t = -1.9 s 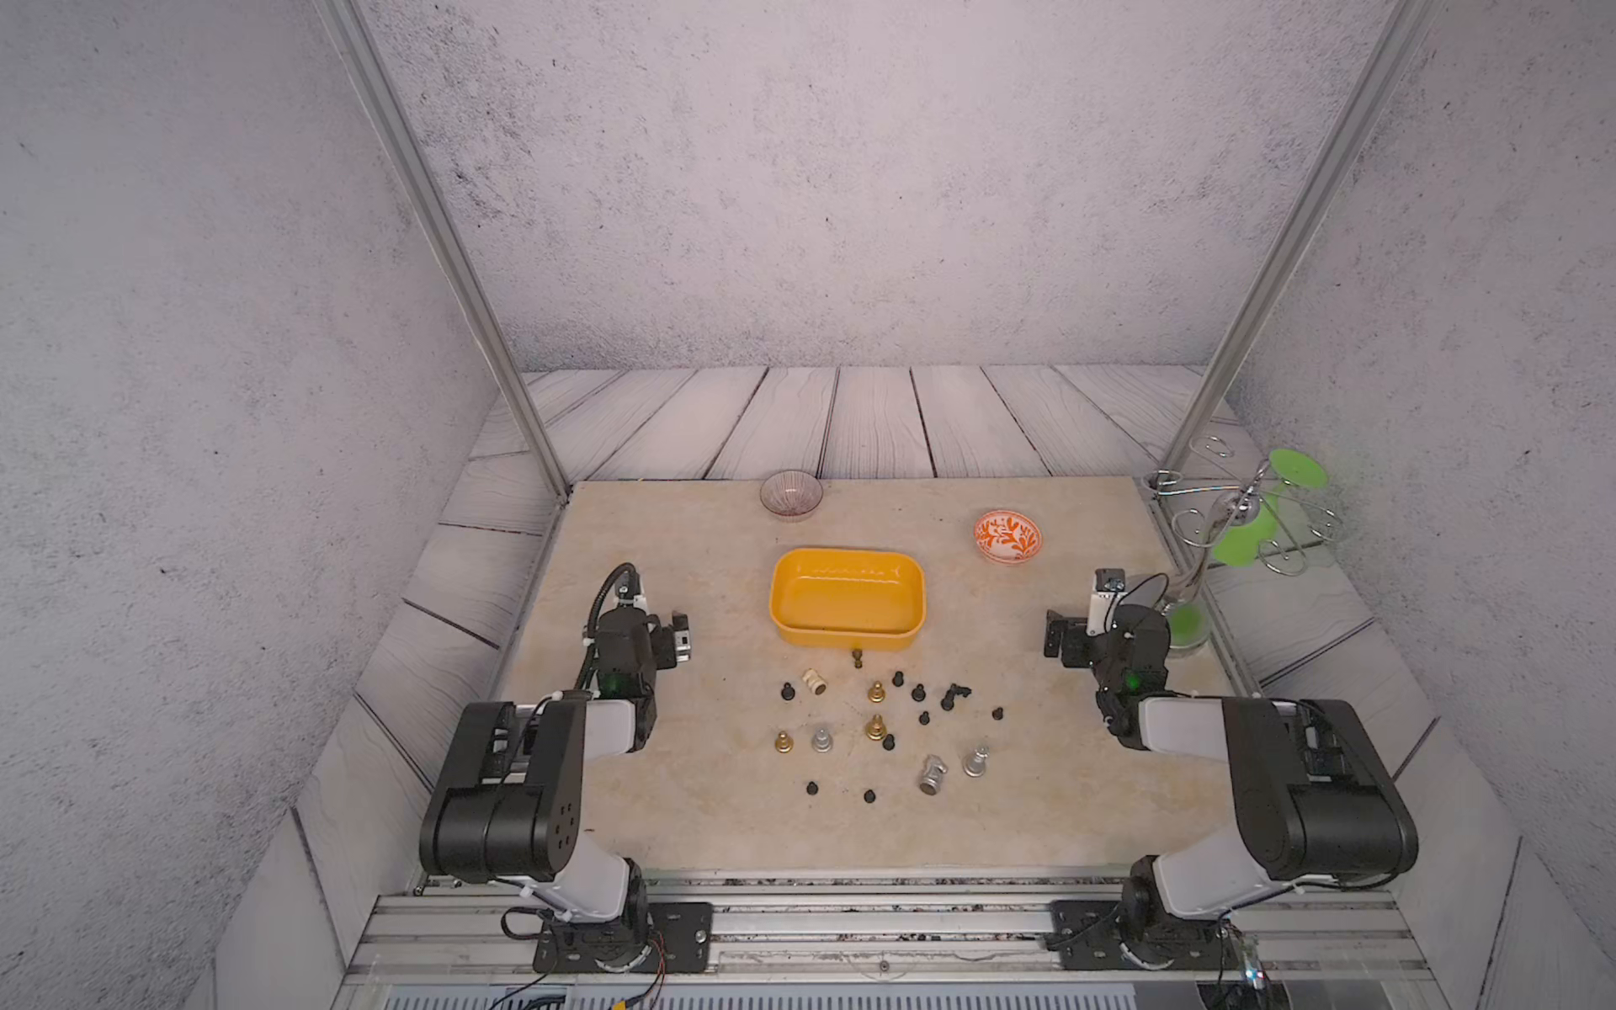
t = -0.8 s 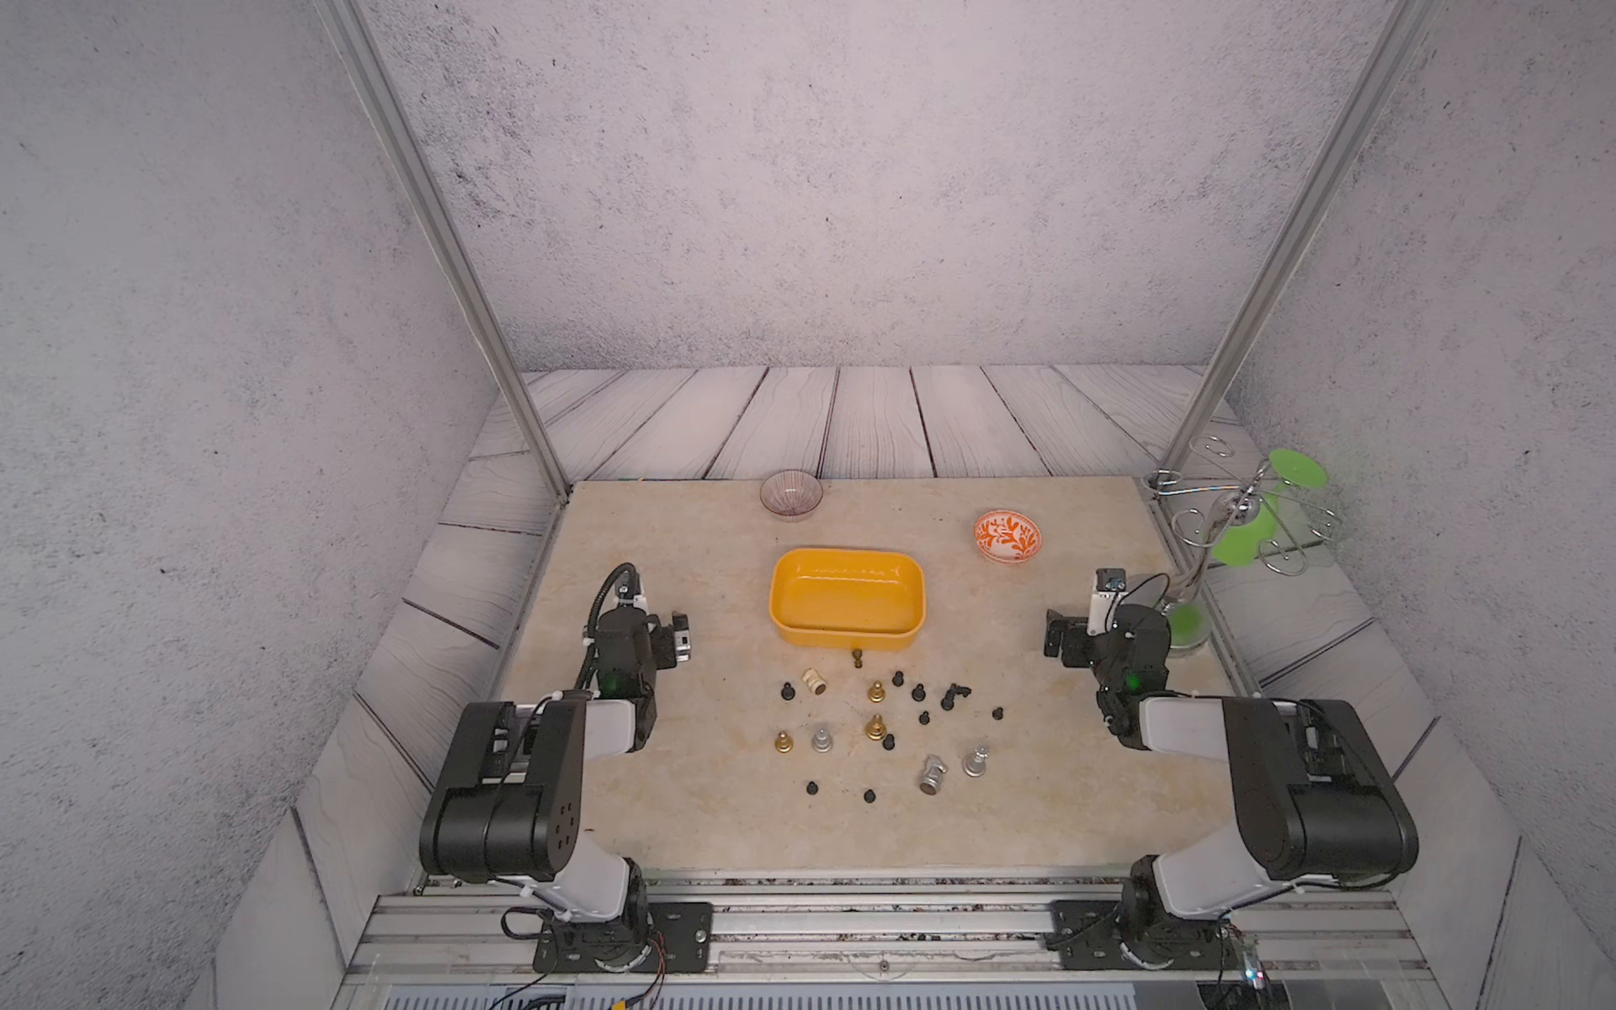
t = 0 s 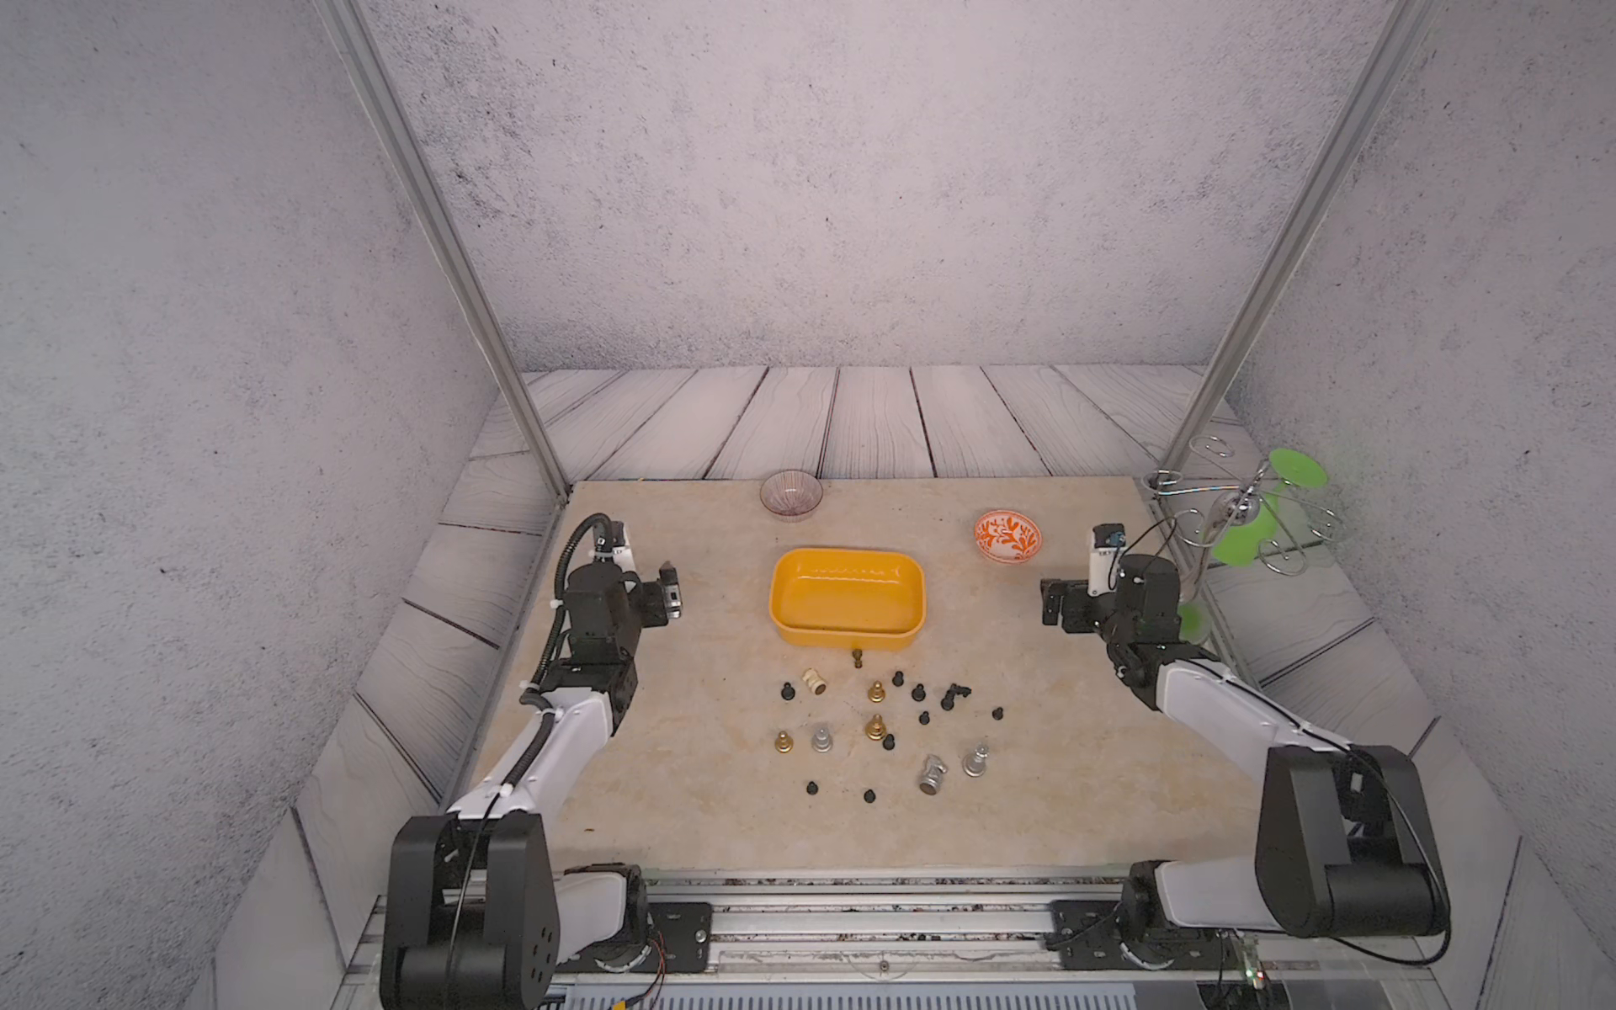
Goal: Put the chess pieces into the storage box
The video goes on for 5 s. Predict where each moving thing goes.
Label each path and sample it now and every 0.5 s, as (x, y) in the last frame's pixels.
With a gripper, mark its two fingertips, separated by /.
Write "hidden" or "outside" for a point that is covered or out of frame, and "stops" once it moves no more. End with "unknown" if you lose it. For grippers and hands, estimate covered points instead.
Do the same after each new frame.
small black pawn: (997, 712) (997, 712) (997, 712) (997, 712) hidden hidden hidden hidden hidden (885, 609) (878, 610)
robot's left gripper: (604, 574)/(665, 567) (650, 604)/(705, 599) (679, 617)/(731, 614) (681, 622)/(733, 619) (681, 622)/(733, 620) (679, 622)/(732, 620) (679, 623)/(731, 620) (680, 624)/(732, 621) (684, 625)/(736, 622) (692, 628)/(743, 625) (697, 632)/(748, 629)
robot's right gripper: (1042, 585)/(1104, 583) (1010, 618)/(1058, 611) (993, 669)/(1030, 666) (991, 702)/(1014, 700) (992, 713)/(1004, 712) (996, 711)/(1001, 710) (974, 636)/(979, 635) (915, 563)/(919, 562) (884, 592)/(888, 591) (884, 601)/(896, 597) (876, 603)/(900, 593)

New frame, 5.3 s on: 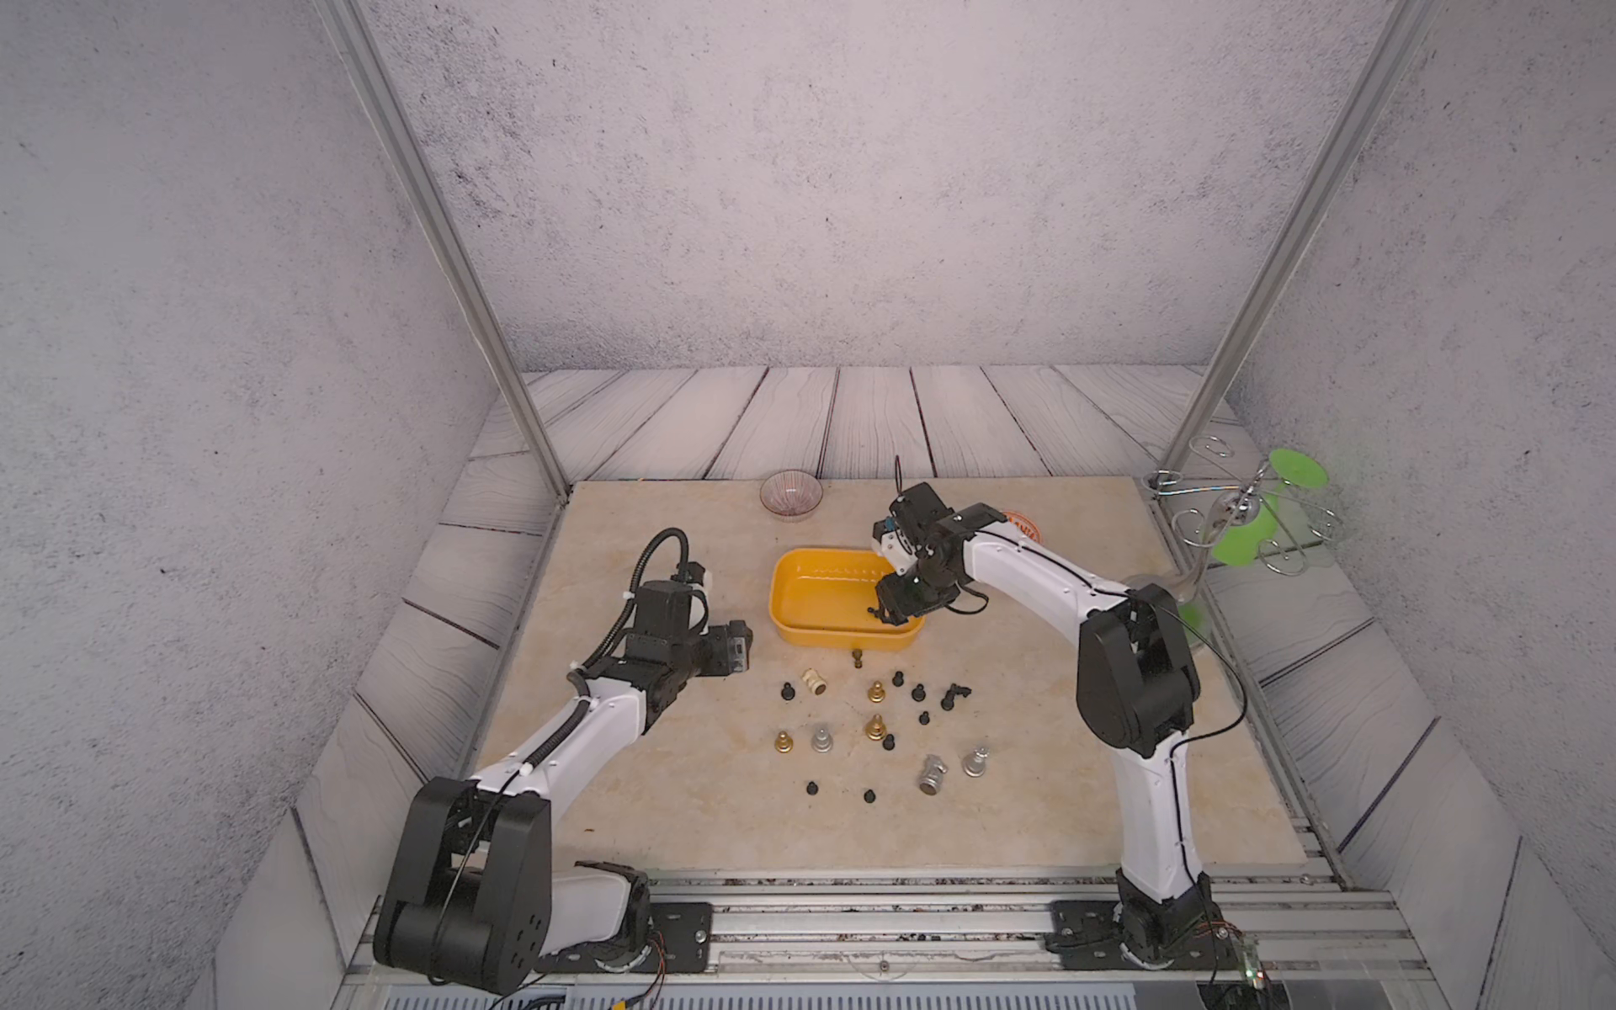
robot's left gripper: (700, 638)/(750, 636) (719, 645)/(766, 646) (758, 657)/(794, 660) (776, 675)/(801, 679) (785, 683)/(797, 686) (786, 685)/(794, 687) (790, 639)/(798, 642) (798, 591)/(805, 594) stops
robot's right gripper: (882, 618)/(911, 607) (887, 610)/(922, 600) (896, 620)/(932, 610) (905, 617)/(941, 608) (906, 618)/(942, 608) (907, 620)/(943, 611) stops

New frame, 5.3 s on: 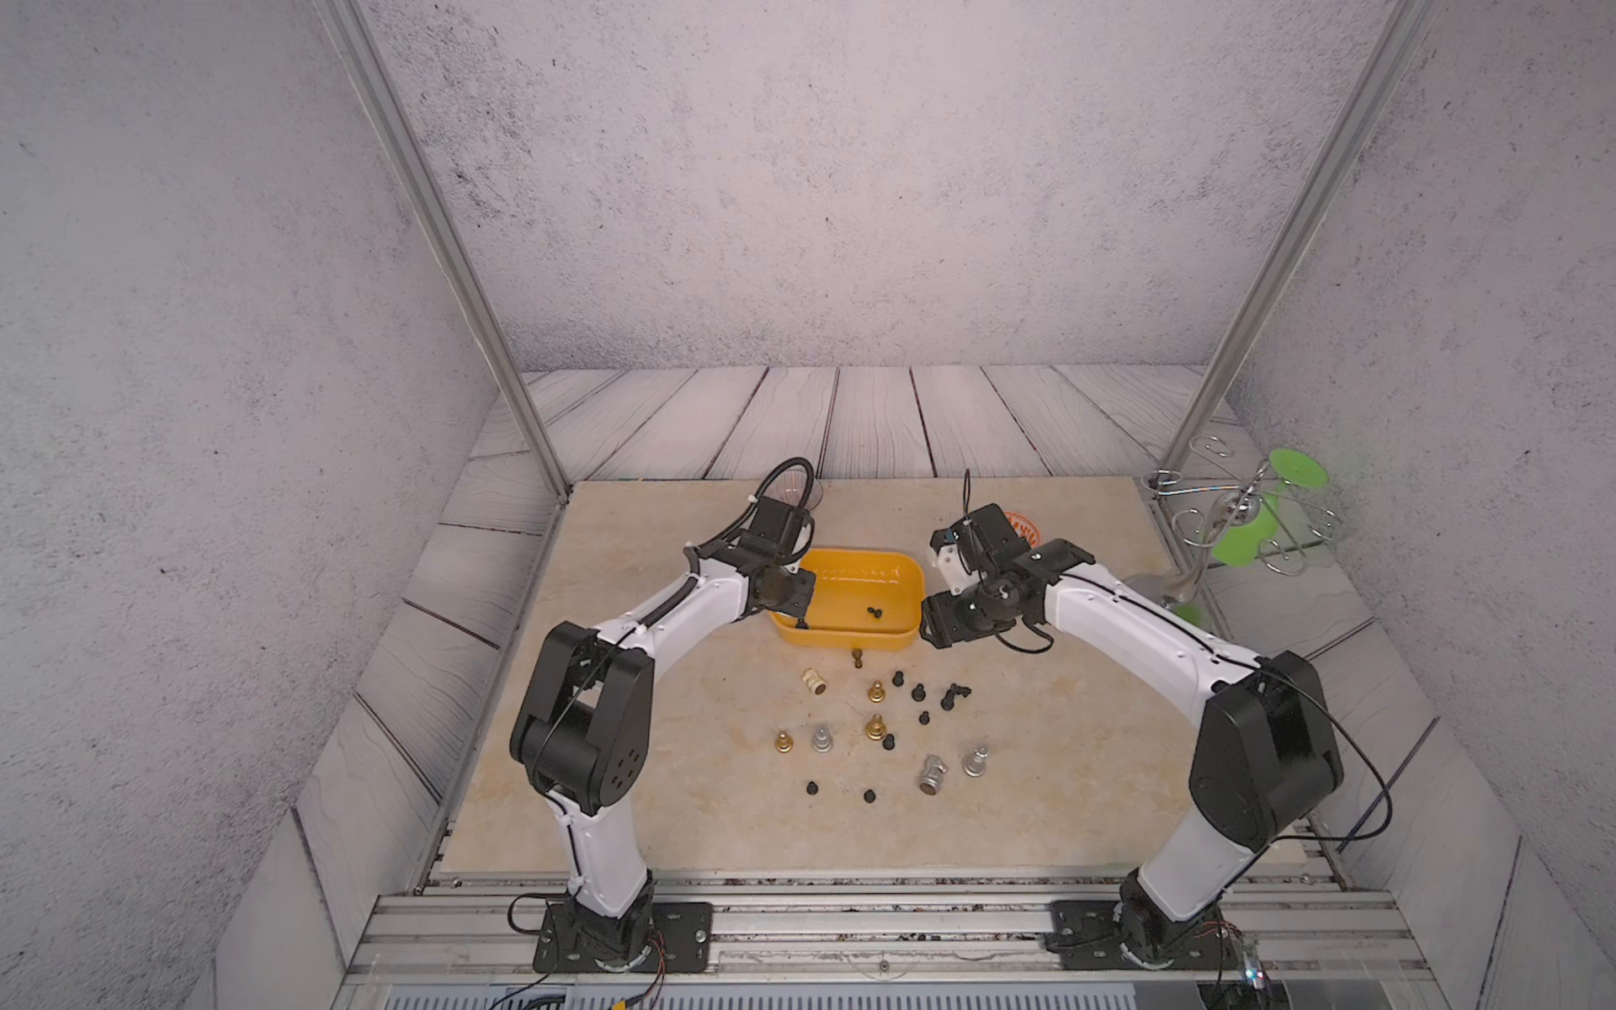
black chess piece: (947, 699) (947, 699) (947, 699) hidden hidden hidden hidden hidden hidden hidden (879, 586)
robot's left gripper: (782, 589)/(798, 594) (764, 587)/(781, 591) (761, 604)/(778, 607) (761, 606)/(778, 609) (760, 608)/(779, 611) (761, 608)/(779, 611) (760, 609)/(779, 612) (759, 608)/(777, 611) (757, 615)/(775, 618) (765, 623)/(783, 626) (766, 629)/(784, 632)
robot's right gripper: (923, 633)/(961, 623) (936, 672)/(969, 663) (937, 685)/(964, 677) (935, 691)/(956, 684) (940, 702)/(957, 696) (942, 699)/(952, 696) (939, 688)/(946, 686) (920, 620)/(927, 617) (887, 567)/(894, 565) (874, 575)/(880, 573) (872, 576)/(890, 570)

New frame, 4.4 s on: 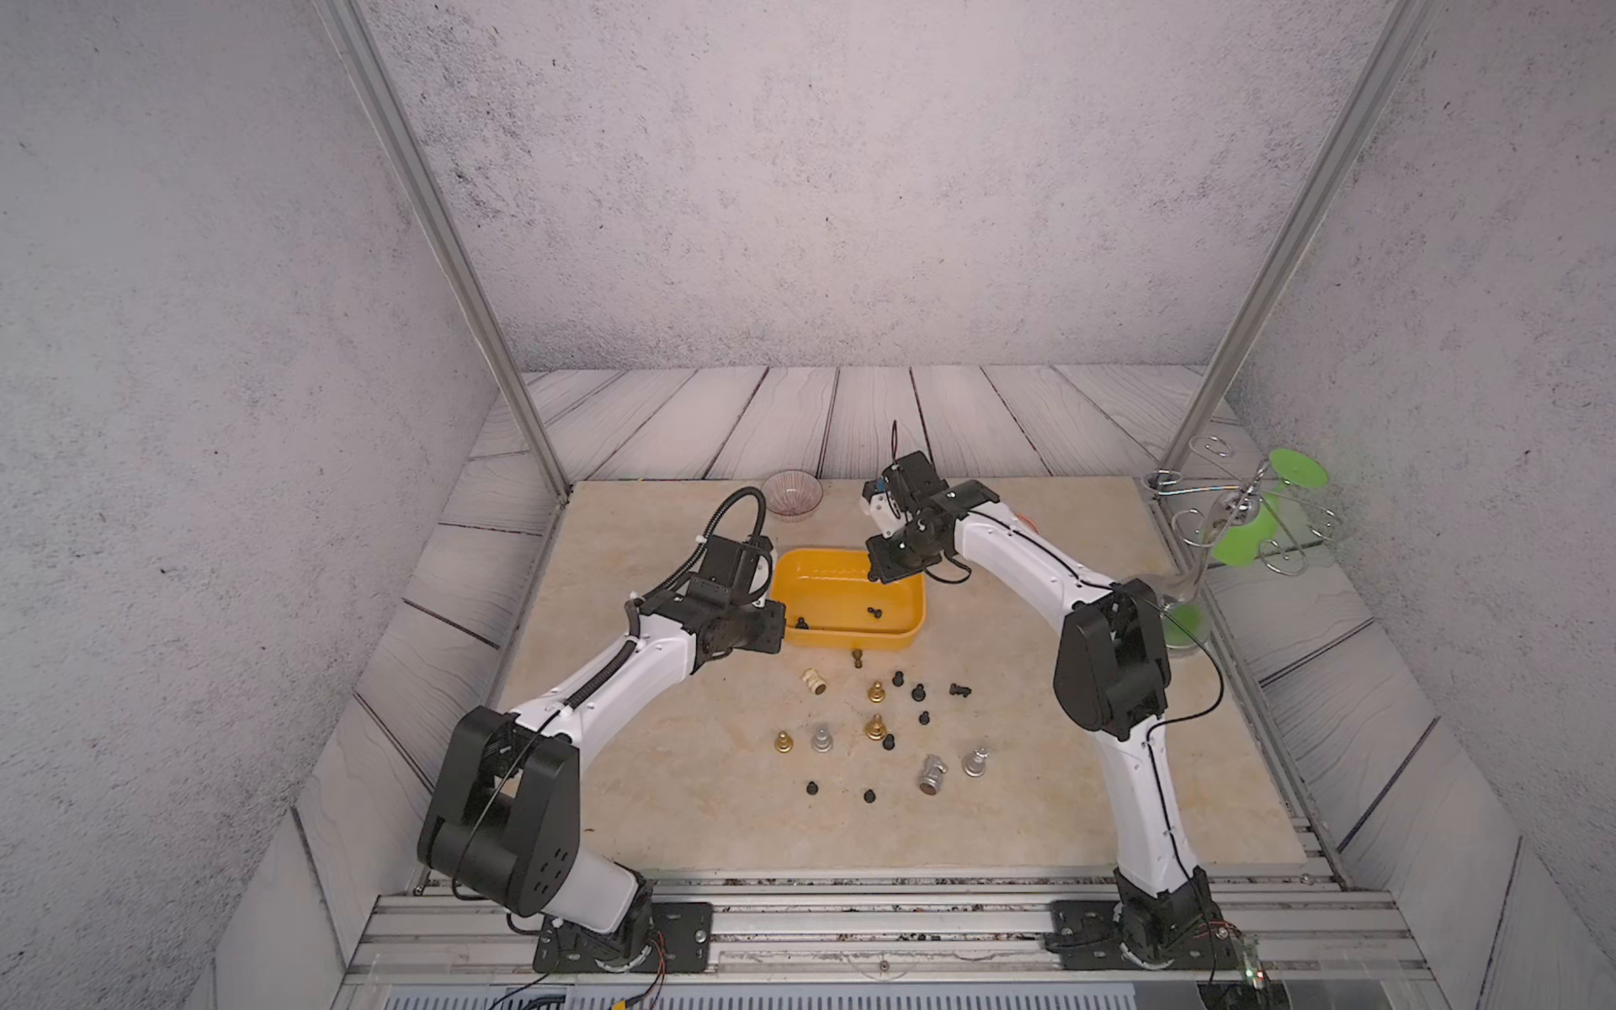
robot's left gripper: (763, 622)/(781, 625) (766, 629)/(784, 631) (768, 630)/(785, 632) (768, 630)/(786, 632) (768, 631)/(786, 633) (769, 640)/(787, 643) (793, 676)/(812, 684) (810, 721)/(831, 735) (810, 721)/(832, 737) (814, 727)/(827, 737) (823, 698)/(833, 706)
robot's right gripper: (874, 571)/(880, 569) (871, 576)/(889, 571) (875, 579)/(894, 573) (876, 580)/(895, 575) (882, 574)/(902, 569) (896, 583)/(916, 577) (925, 600)/(947, 596) (936, 611)/(957, 608) stops

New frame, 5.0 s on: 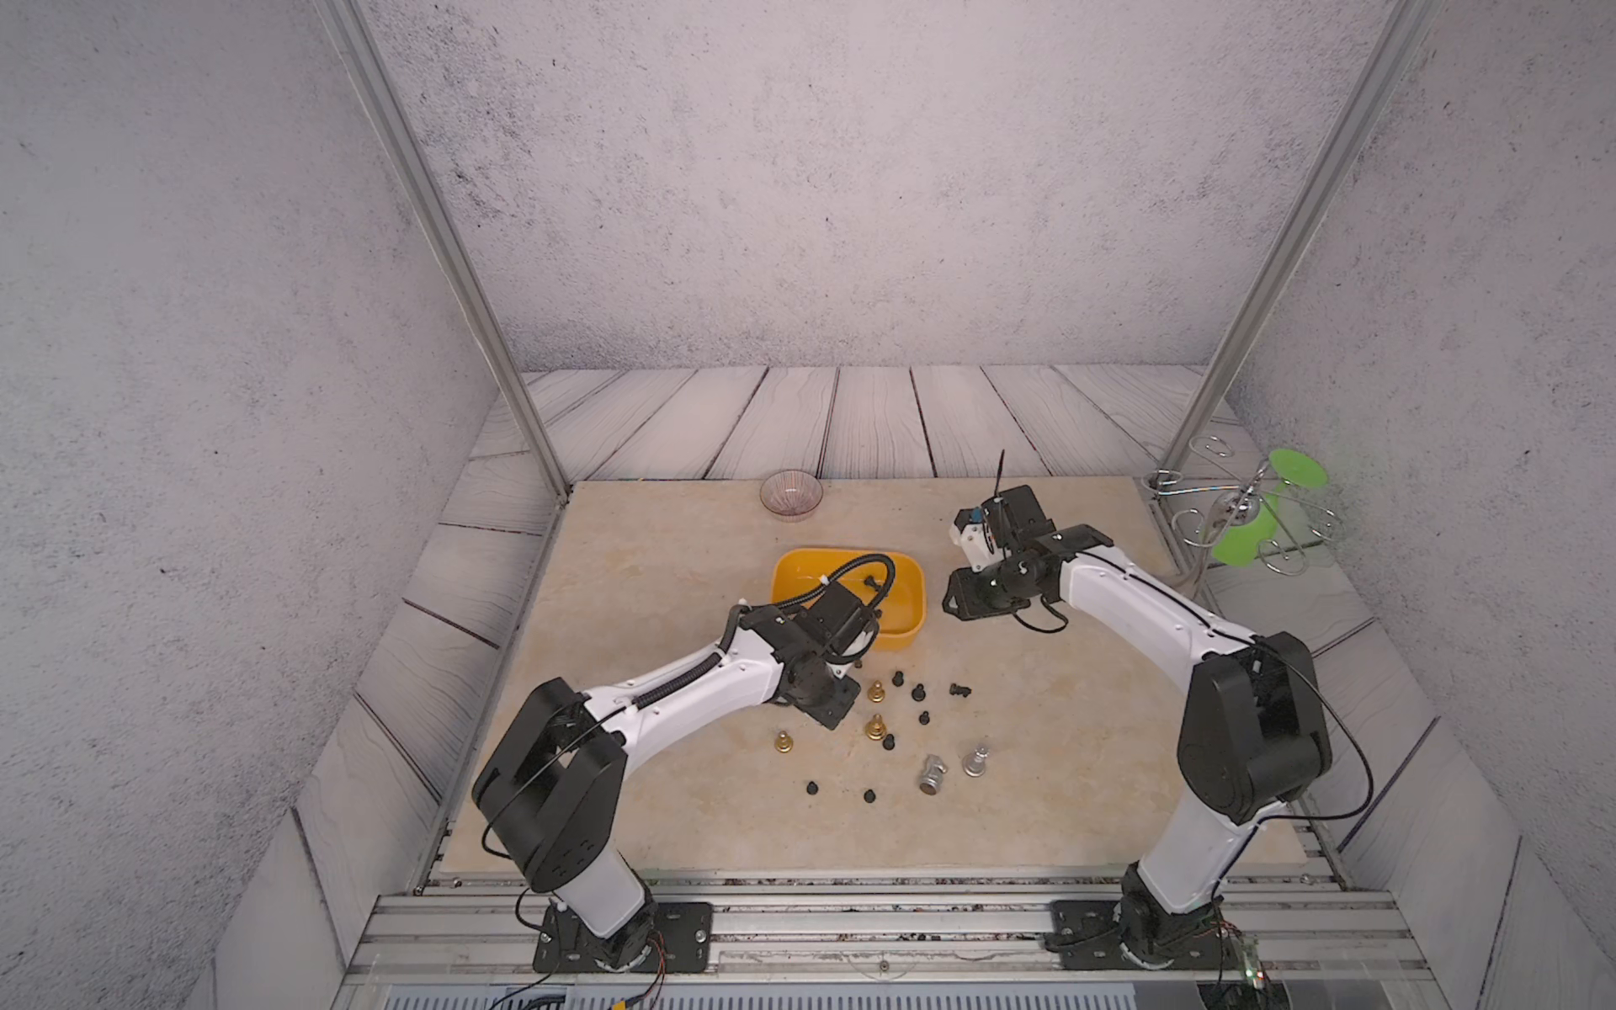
silver chess piece: (975, 760) (975, 760) (975, 760) (975, 760) (975, 760) (975, 760) (975, 760) (975, 760) (975, 760) (975, 760) (961, 719)
robot's left gripper: (823, 698)/(833, 706) (834, 579)/(846, 585) (826, 572)/(837, 576) (808, 567)/(819, 570) (802, 562)/(821, 566) (794, 543)/(815, 547) (777, 563)/(798, 567) stops
robot's right gripper: (945, 607)/(967, 604) (955, 608)/(977, 605) (968, 619)/(991, 617) (967, 617)/(990, 615) (967, 617)/(990, 616) (971, 620)/(994, 619) (974, 658)/(997, 656) (972, 722)/(996, 717) (970, 738)/(993, 731) (969, 751)/(992, 744) (972, 756)/(989, 750)

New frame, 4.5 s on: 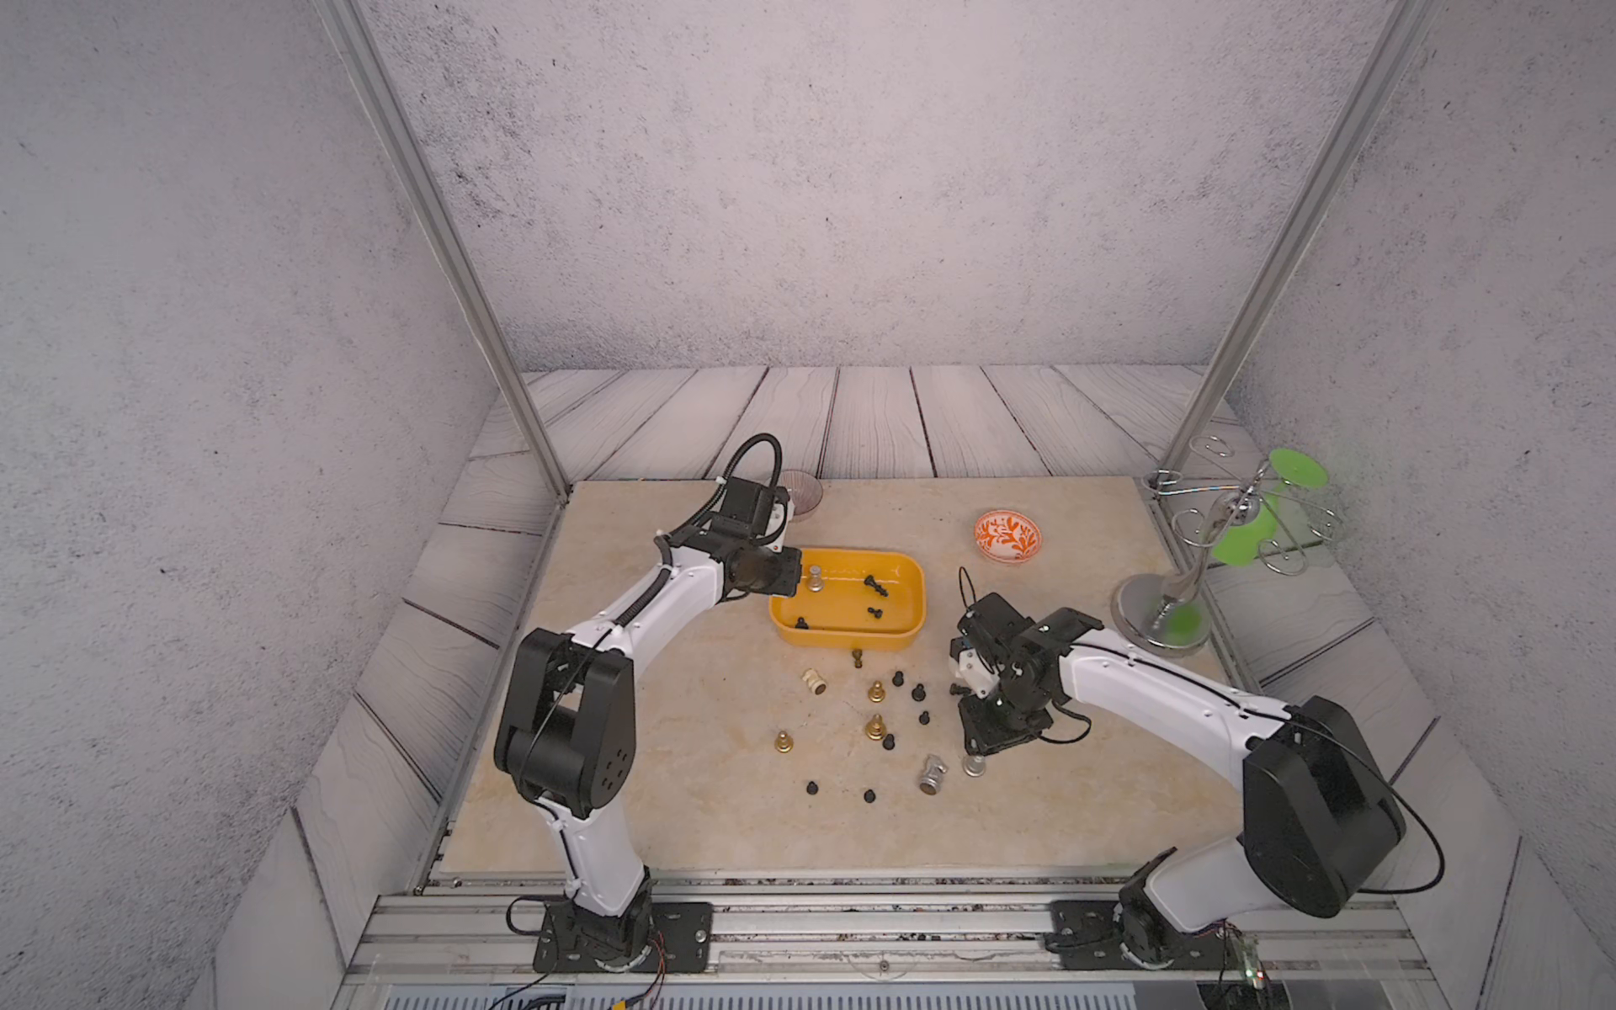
silver chess piece: (975, 760) (961, 719) (948, 678) (934, 636) (887, 588) (861, 573) (851, 586) stops
robot's left gripper: (778, 573)/(799, 576) (778, 574)/(800, 576) (778, 576)/(799, 579) (774, 580)/(795, 583) (764, 589)/(786, 592) (758, 601)/(781, 604) (758, 606)/(780, 609) (757, 606)/(779, 609) (759, 606)/(781, 609) (765, 610)/(787, 613) (796, 640)/(818, 646)
robot's right gripper: (969, 751)/(992, 744) (972, 756)/(989, 750) (977, 752)/(987, 749) (938, 631)/(948, 628) (882, 567)/(891, 564) (861, 570)/(869, 567) (851, 581)/(859, 578) (842, 573)/(858, 568) (843, 576)/(861, 572) (863, 559)/(882, 554) (910, 581)/(931, 578)

